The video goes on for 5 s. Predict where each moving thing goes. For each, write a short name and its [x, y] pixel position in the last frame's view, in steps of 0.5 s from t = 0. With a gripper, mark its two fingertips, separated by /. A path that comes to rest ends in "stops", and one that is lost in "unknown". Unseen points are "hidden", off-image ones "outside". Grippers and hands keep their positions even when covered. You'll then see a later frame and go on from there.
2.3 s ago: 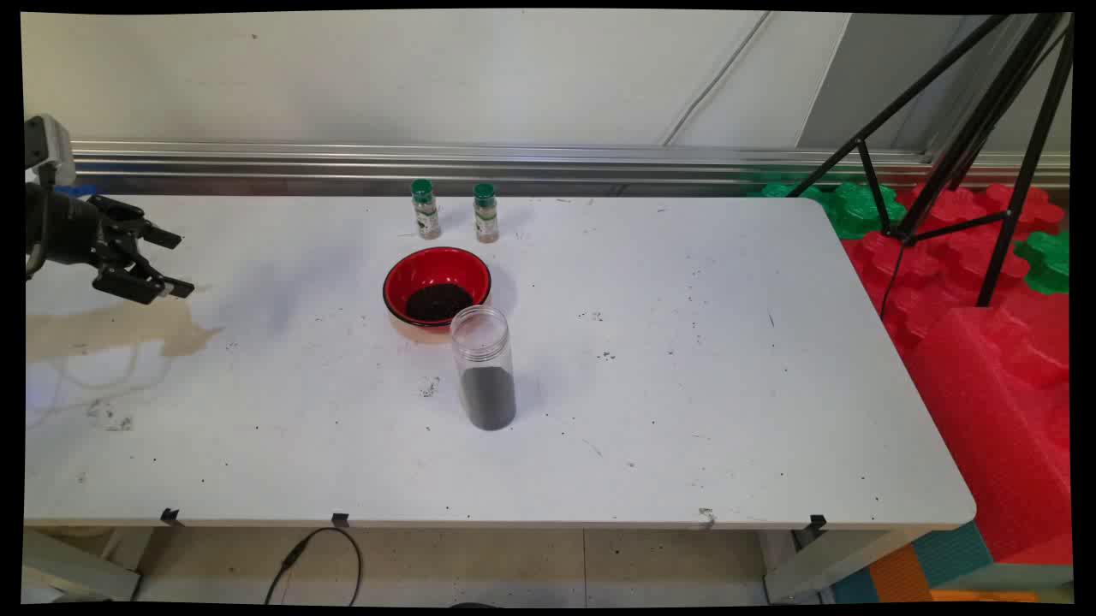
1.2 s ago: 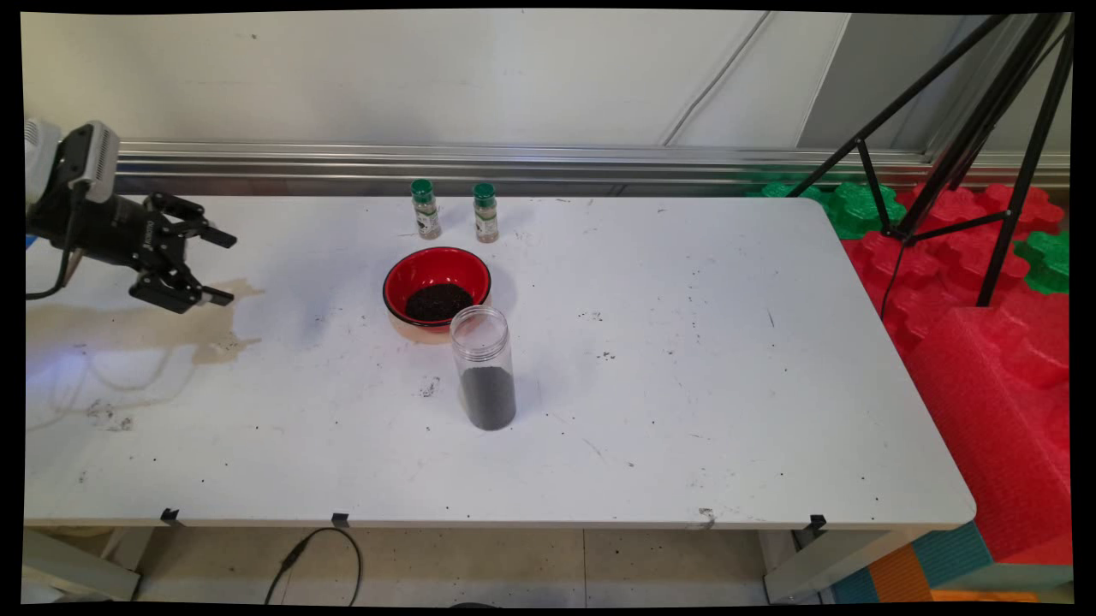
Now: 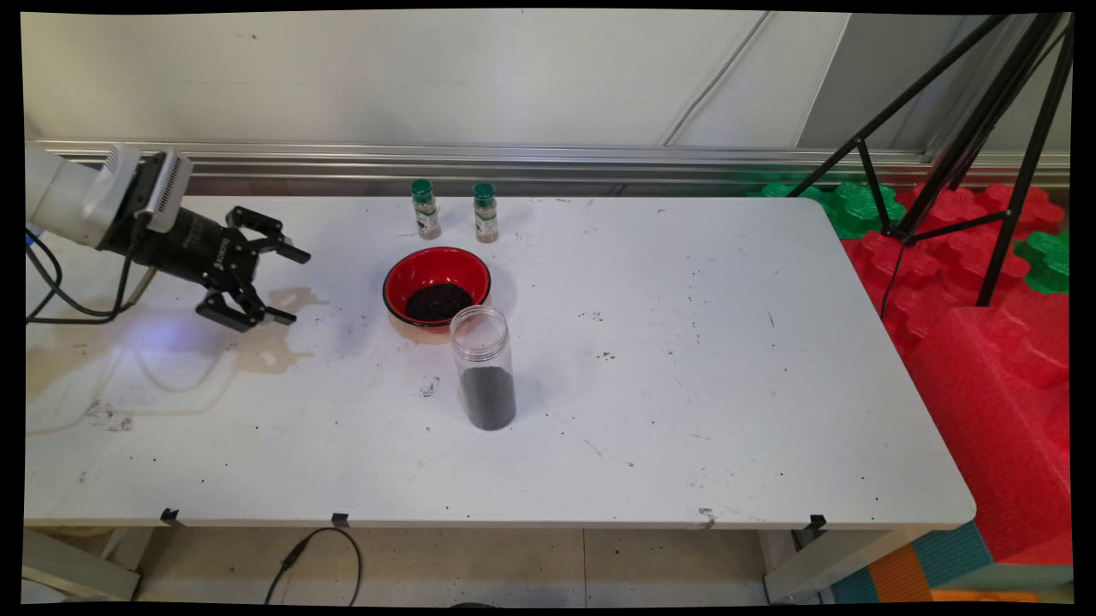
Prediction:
clear jar of dark seeds: [485, 368] [485, 368] [485, 368] [485, 368] [485, 368] [485, 368] [485, 368] [485, 367] [492, 362] [500, 356] [503, 345]
black two-finger gripper: [310, 258]/[294, 320] [341, 273]/[322, 335] [374, 285]/[353, 348] [406, 297]/[382, 361] [436, 311]/[409, 372] [461, 323]/[433, 384] [483, 334]/[455, 396] [499, 339]/[477, 403] [508, 335]/[496, 394] [517, 332]/[514, 386] [520, 320]/[519, 373]

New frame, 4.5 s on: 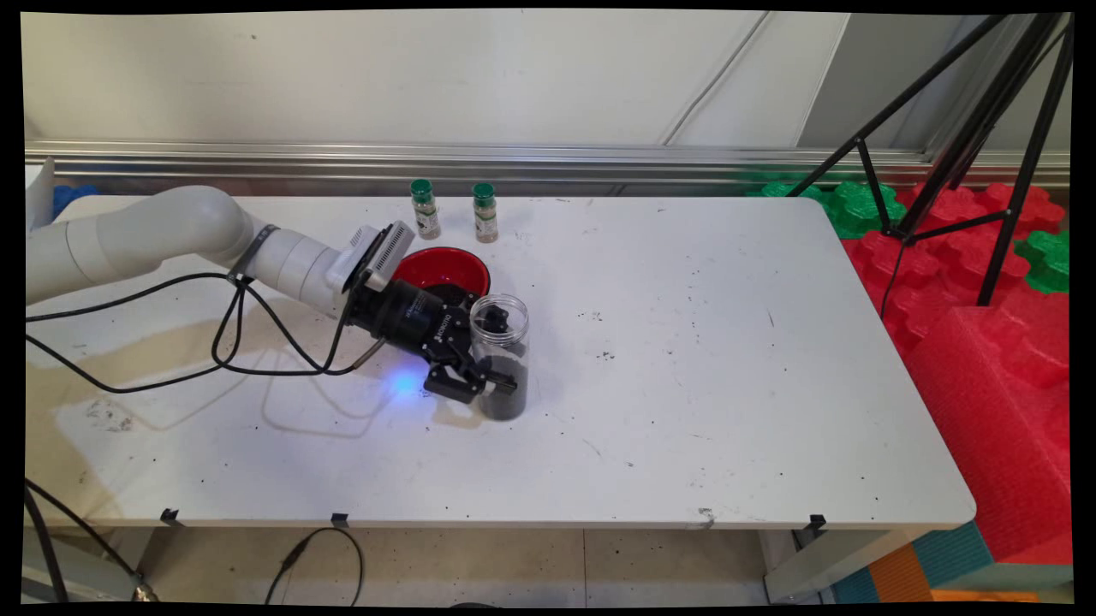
clear jar of dark seeds: [500, 356] [503, 344] [505, 331] [502, 313] [494, 291] [482, 261] [464, 220] [452, 183] [443, 156] [437, 150] [435, 152]
black two-finger gripper: [517, 332]/[515, 385] [520, 319]/[519, 372] [522, 306]/[522, 359] [518, 288]/[520, 340] [511, 264]/[514, 317] [502, 239]/[506, 286] [480, 197]/[485, 245] [467, 164]/[474, 207] [458, 135]/[468, 182] [452, 128]/[462, 179] [451, 132]/[457, 180]

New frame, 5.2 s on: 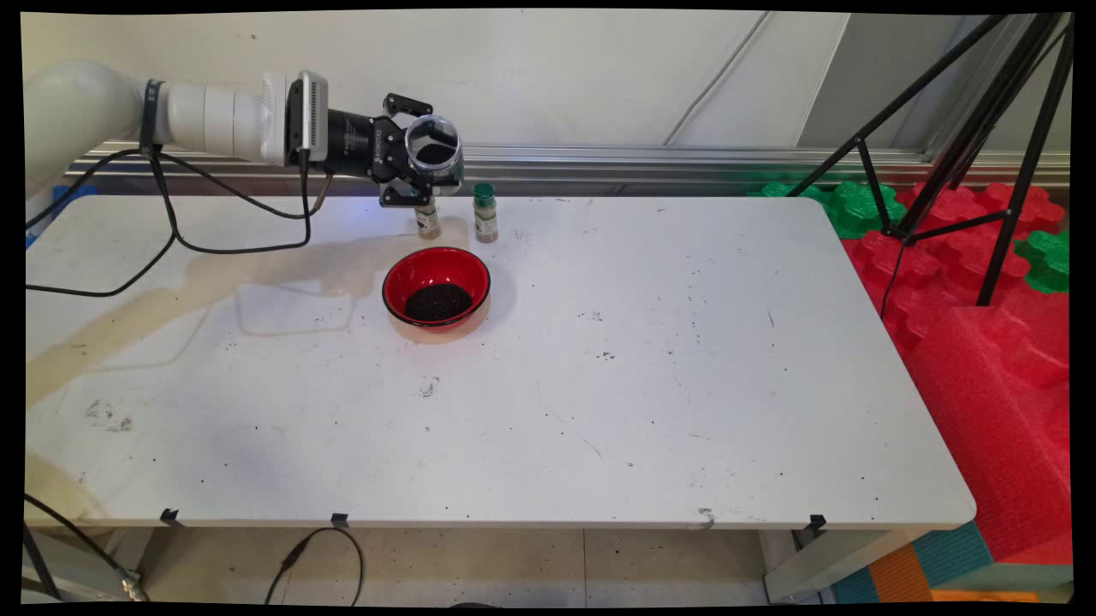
black two-finger gripper: [452, 133]/[455, 180] [450, 137]/[452, 178] [454, 135]/[452, 175] [460, 140]/[450, 173] [462, 140]/[449, 168] [462, 140]/[449, 165] stops

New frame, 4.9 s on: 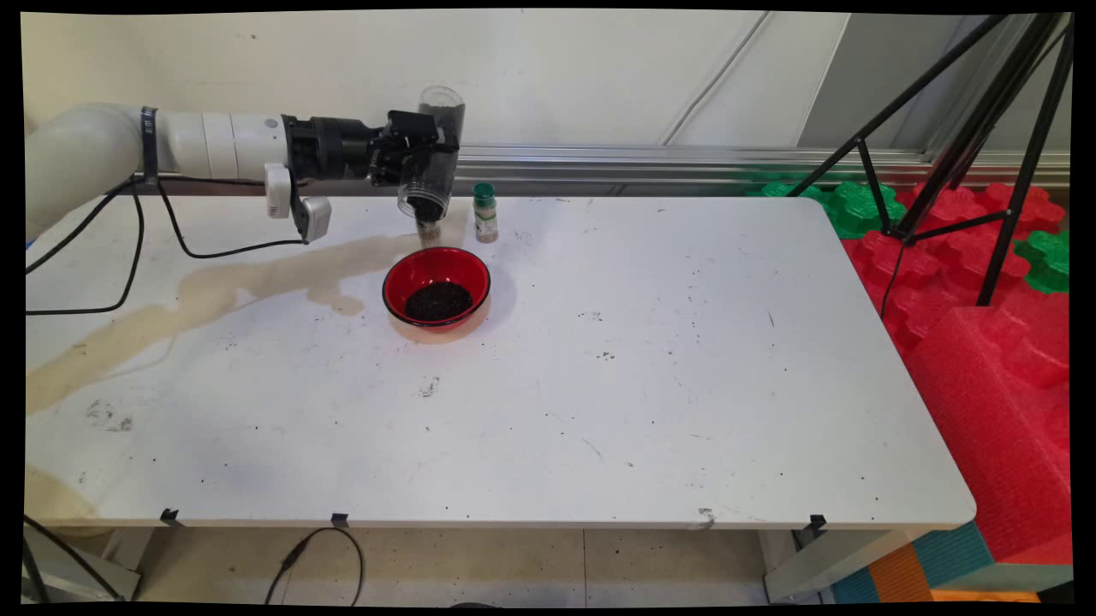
black two-finger gripper: [457, 147]/[444, 159] [457, 148]/[444, 159] [457, 149]/[444, 159] [457, 151]/[443, 159] [456, 152]/[442, 159] [455, 152]/[442, 159] [455, 152]/[442, 159] [454, 150]/[441, 160] [451, 144]/[439, 162] [449, 134]/[436, 165] [446, 124]/[434, 165]

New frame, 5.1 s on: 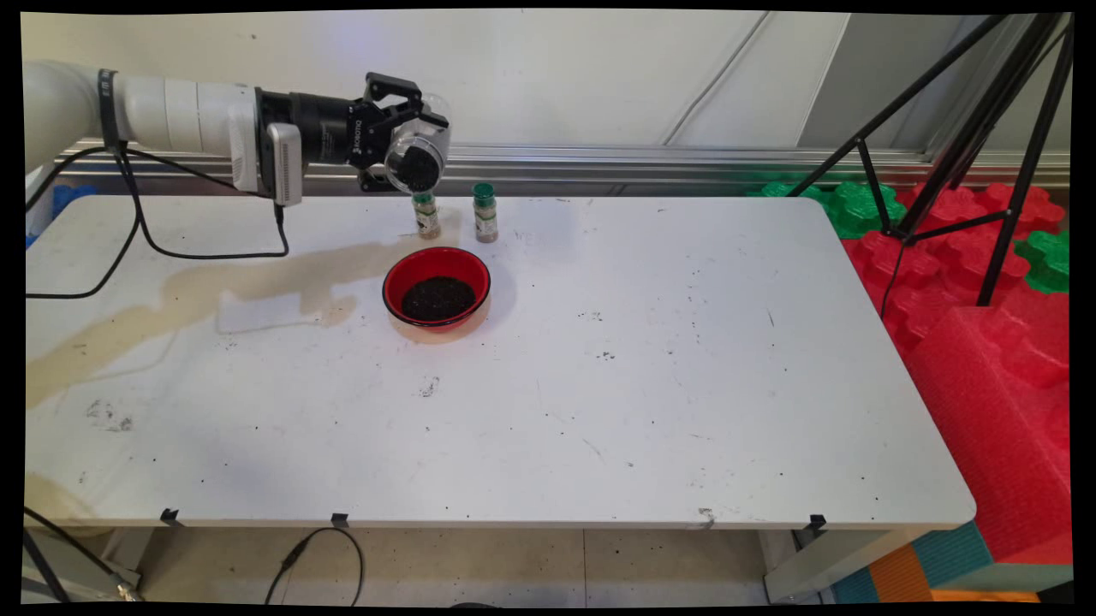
clear jar of dark seeds: [418, 144] [415, 134] [418, 129] [426, 127] [440, 140] [454, 185] [467, 242] [480, 292] [493, 327] [497, 343] [499, 353]
black two-finger gripper: [445, 121]/[433, 164] [444, 112]/[435, 161] [448, 109]/[443, 161] [451, 109]/[454, 165] [459, 123]/[469, 181] [473, 169]/[482, 226] [485, 227]/[492, 282] [497, 271]/[503, 327] [509, 305]/[513, 358] [513, 321]/[515, 376] [515, 332]/[515, 389]

